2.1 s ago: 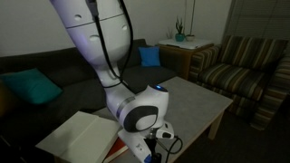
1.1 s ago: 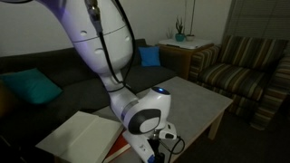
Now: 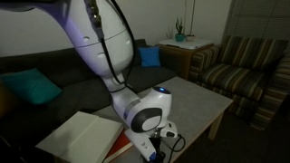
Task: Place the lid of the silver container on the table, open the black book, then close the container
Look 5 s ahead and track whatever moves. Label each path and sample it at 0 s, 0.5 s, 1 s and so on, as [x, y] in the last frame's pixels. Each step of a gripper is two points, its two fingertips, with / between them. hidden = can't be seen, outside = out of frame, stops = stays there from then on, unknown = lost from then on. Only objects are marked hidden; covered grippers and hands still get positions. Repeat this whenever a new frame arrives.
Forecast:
silver container lid: hidden hidden [168, 144] [163, 142] [155, 138] [147, 133] [144, 133] [144, 135] [144, 136] stops
gripper: outside/[144, 156] [170, 161]/[159, 153] [175, 152]/[164, 144] [171, 140]/[160, 132] [161, 131]/[151, 125] [154, 129]/[144, 124] [151, 129]/[141, 124] [151, 132]/[141, 127] [152, 133]/[142, 128] [150, 134]/[140, 129] [150, 134]/[139, 129]

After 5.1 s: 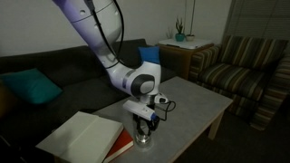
gripper: [149, 134]/[139, 129] [147, 136]/[137, 131] [148, 138]/[136, 131] [154, 141]/[140, 133] [159, 138]/[144, 131] [159, 139]/[143, 132] [159, 141]/[144, 133] [161, 148]/[149, 142] [156, 153]/[153, 150] [155, 155]/[155, 155] [157, 153]/[157, 153]

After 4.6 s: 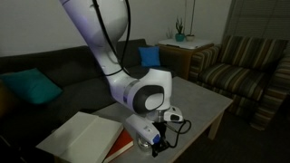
gripper: [155, 155]/[155, 155] [157, 152]/[157, 152] [158, 147]/[158, 147] [155, 144]/[155, 144] [155, 144]/[155, 144] [156, 145]/[156, 144] [155, 144]/[155, 144] [154, 144]/[154, 144] stops

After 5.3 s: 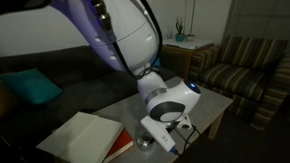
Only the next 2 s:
gripper: [152, 143]/[152, 143] [152, 141]/[152, 141] [156, 143]/[156, 143] [165, 133]/[165, 133] [166, 132]/[160, 129]

